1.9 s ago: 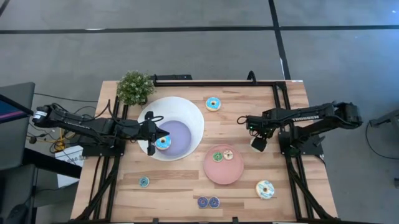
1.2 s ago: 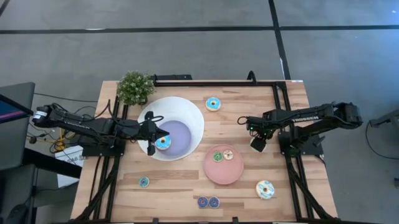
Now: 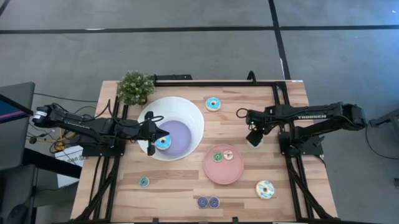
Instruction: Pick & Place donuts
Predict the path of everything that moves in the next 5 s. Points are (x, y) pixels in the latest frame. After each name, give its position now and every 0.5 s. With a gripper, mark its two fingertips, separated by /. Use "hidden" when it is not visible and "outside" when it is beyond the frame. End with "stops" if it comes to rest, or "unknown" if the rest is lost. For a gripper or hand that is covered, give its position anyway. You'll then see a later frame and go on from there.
light green striped donut: (255, 140) (255, 140) (255, 139) (255, 138) (255, 138) (254, 137) (225, 135) (188, 133) (175, 129) stops
robot's left gripper: (170, 133)/(170, 133) (170, 133)/(170, 133) (169, 133)/(169, 133) (169, 134)/(169, 134) (169, 134)/(169, 134) (169, 134)/(169, 134) (169, 134)/(169, 134) (169, 133)/(169, 133) (161, 133)/(161, 133) stops
robot's right gripper: (254, 136)/(258, 132) (258, 137)/(263, 130) (256, 139)/(261, 133) (255, 142)/(260, 136) (254, 139)/(258, 134) (254, 138)/(256, 136) (224, 131)/(226, 129) (189, 132)/(191, 129) (176, 129)/(179, 126) (177, 127)/(180, 125) (177, 126)/(180, 123)

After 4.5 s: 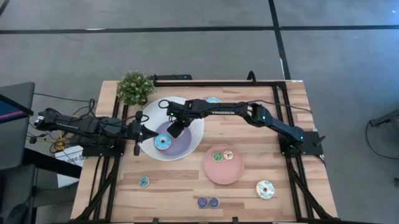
robot's left gripper: (159, 134)/(159, 134) (158, 135)/(158, 135) (158, 135)/(158, 135) (158, 136)/(158, 136) (159, 135)/(159, 135) (162, 137)/(162, 137) (174, 137)/(174, 137) (189, 136)/(189, 136) (195, 134)/(195, 134) (209, 120)/(209, 120) (219, 106)/(220, 108)
robot's right gripper: (177, 127)/(180, 125) (177, 126)/(180, 123) (176, 127)/(181, 122) (184, 129)/(187, 124) (188, 125)/(189, 125) (198, 139)/(198, 139) (225, 136)/(225, 136) (237, 127)/(237, 127) (237, 127)/(237, 127) (238, 127)/(239, 127) (245, 124)/(245, 124)

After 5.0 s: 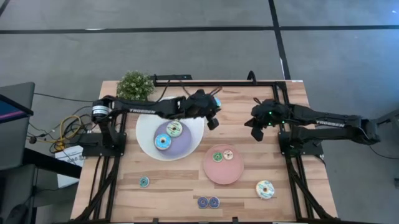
robot's left gripper: (219, 106)/(220, 108) (213, 96)/(218, 102) (210, 96)/(216, 102) (206, 93)/(212, 99) (204, 98)/(210, 104) (207, 97)/(212, 102) (211, 98)/(215, 104) (210, 97)/(213, 102) (210, 96)/(213, 100) stops

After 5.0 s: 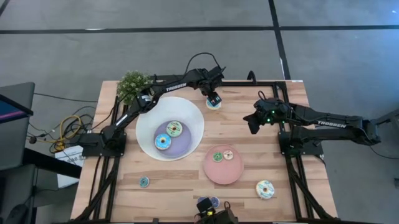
robot's left gripper: (210, 93)/(213, 98) (212, 95)/(215, 99) (211, 97)/(214, 102) (211, 97)/(214, 102) (211, 96)/(214, 101) (211, 96)/(213, 101) (211, 96)/(213, 100) (210, 95)/(212, 98) (212, 108)/(214, 112) (213, 129)/(214, 132) (200, 132)/(201, 135)

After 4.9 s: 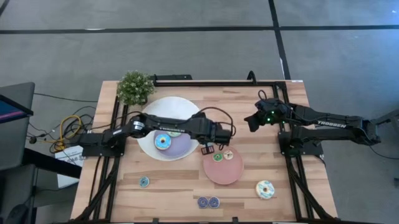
robot's left gripper: (202, 131)/(203, 134) (182, 135)/(184, 138) (177, 139)/(178, 141) (177, 138)/(179, 141) (178, 137)/(180, 139) (179, 139)/(181, 141) stops

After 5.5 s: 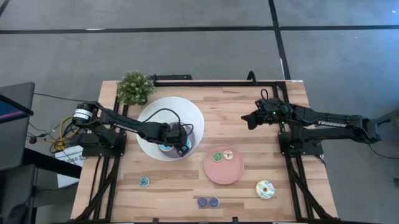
robot's left gripper: (180, 139)/(183, 143) (178, 138)/(182, 142) (183, 138)/(187, 142) (190, 131)/(194, 135) (194, 133)/(196, 134) (188, 145)/(188, 145) (167, 161)/(167, 161) (150, 165)/(150, 167) (146, 162)/(150, 170) (145, 172)/(150, 178) (144, 174)/(150, 181)
robot's right gripper: (241, 118)/(241, 118) (241, 118)/(241, 118) (241, 118)/(241, 118) (241, 117)/(241, 117) (240, 116)/(240, 116) (236, 125)/(236, 125) (225, 143)/(225, 143) (230, 155)/(230, 155) (230, 160)/(230, 160) stops

